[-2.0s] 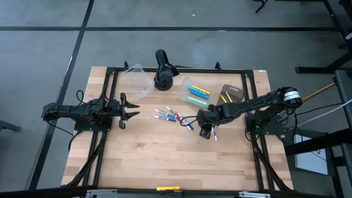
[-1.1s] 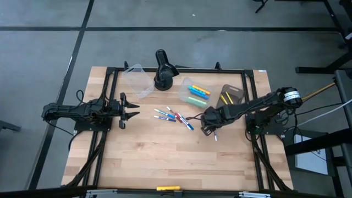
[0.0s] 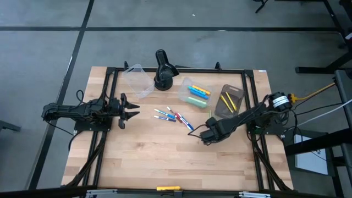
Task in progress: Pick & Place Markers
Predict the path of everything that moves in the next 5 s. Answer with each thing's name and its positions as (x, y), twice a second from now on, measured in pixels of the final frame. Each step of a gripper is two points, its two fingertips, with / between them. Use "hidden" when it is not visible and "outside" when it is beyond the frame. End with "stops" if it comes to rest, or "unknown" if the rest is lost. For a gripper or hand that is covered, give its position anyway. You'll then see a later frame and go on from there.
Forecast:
magenta marker: hidden hidden hidden (194, 120) (175, 111) (166, 107) (163, 106) (162, 106) (162, 107) (158, 104) (147, 98)
light blue marker: (164, 113) (164, 114) (163, 115) (162, 118) (159, 122) (157, 126) (155, 128) stops
purple marker: (165, 119) (165, 120) (164, 120) (163, 123) (162, 128) (160, 132) (158, 135) (156, 138) (154, 142) (150, 147) (146, 151)
green marker: (211, 121) (199, 125) (186, 128) stops
robot's left gripper: (140, 107)/(140, 112) (140, 107)/(140, 112) (140, 107)/(140, 112) (142, 111)/(142, 115) (146, 106)/(146, 113) (150, 104)/(151, 110) (164, 105)/(164, 113) (164, 104)/(165, 110) (165, 106)/(165, 107) (165, 107)/(165, 108) (155, 95)/(155, 96)
robot's right gripper: (213, 134)/(217, 131) (215, 132)/(215, 132) (212, 130)/(212, 129) (199, 122)/(199, 121) (178, 113)/(178, 113) (167, 108)/(167, 107) (165, 108)/(165, 107) (165, 108)/(165, 107) (165, 108)/(165, 107) (167, 111)/(169, 106) (175, 115)/(178, 109)

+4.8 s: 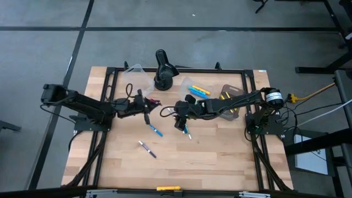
magenta marker: (153, 101) (139, 93) (135, 88) hidden hidden hidden hidden (144, 80) stops
purple marker: (147, 150) (144, 153) (138, 157) (132, 161) (125, 165) (117, 169) (107, 171) (101, 173) stops
robot's left gripper: (161, 101)/(161, 103) (145, 85)/(146, 86) (138, 81)/(138, 81) (139, 83)/(140, 84) (139, 84)/(140, 85) (137, 82)/(139, 85) (140, 80)/(142, 84) (150, 95)/(152, 100) (152, 118)/(151, 123) (154, 124)/(153, 129) (153, 127)/(152, 131)

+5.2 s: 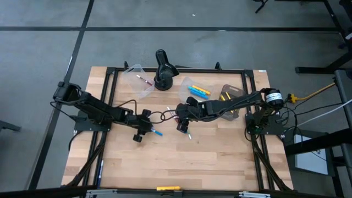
light blue marker: (153, 130) (153, 129) (152, 125) (152, 115) (149, 105) (146, 94) (142, 88) (138, 83) (136, 79) hidden hidden
robot's left gripper: (153, 127)/(152, 131) (152, 130)/(152, 130) (151, 125)/(151, 126) (151, 116)/(152, 117) (149, 104)/(149, 105) (145, 95)/(145, 96) (141, 89)/(142, 90) (137, 84)/(138, 85) (135, 79)/(135, 80) (135, 72)/(135, 72) (135, 72)/(135, 72)
robot's right gripper: (177, 117)/(179, 111) (178, 120)/(180, 114) (184, 128)/(185, 122) (197, 129)/(196, 122) (208, 127)/(207, 120) (214, 129)/(212, 121) (218, 130)/(216, 122) stops

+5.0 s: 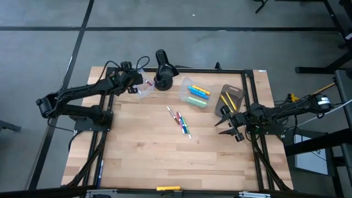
robot's left gripper: (135, 72)/(135, 72) (141, 76)/(141, 77) (146, 82)/(146, 82) (149, 86)/(149, 87) (152, 103)/(152, 104) (144, 121)/(143, 123) (150, 125)/(148, 131) (158, 125)/(156, 130) (151, 134)/(150, 139) (135, 155)/(136, 159) (124, 163)/(128, 166)
robot's right gripper: (218, 132)/(215, 125) (218, 130)/(215, 122) (217, 130)/(214, 123) (218, 120)/(217, 113) stops

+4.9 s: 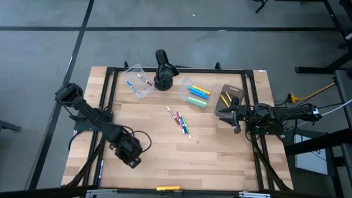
robot's left gripper: (126, 162)/(129, 165) (112, 170)/(117, 171) (105, 173)/(110, 174) (101, 173)/(106, 175) (103, 171)/(108, 173) (107, 165)/(109, 168) (98, 170)/(99, 172) (102, 173)/(102, 173) (98, 175)/(98, 175) (100, 175)/(100, 175) (118, 158)/(118, 158)

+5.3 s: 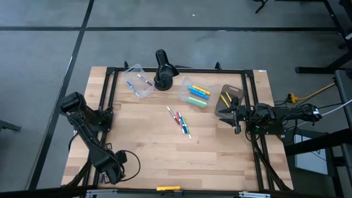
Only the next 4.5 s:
purple marker: (103, 172) hidden hidden hidden hidden hidden hidden (145, 134) (152, 129) (158, 125)
robot's left gripper: (108, 165)/(108, 165) (103, 169)/(103, 169) (103, 172)/(103, 172) (101, 171)/(101, 171) (102, 172)/(102, 172) (100, 173)/(100, 173) (115, 174)/(115, 174) (137, 147)/(137, 147) (152, 125)/(152, 125) (156, 119)/(155, 124)

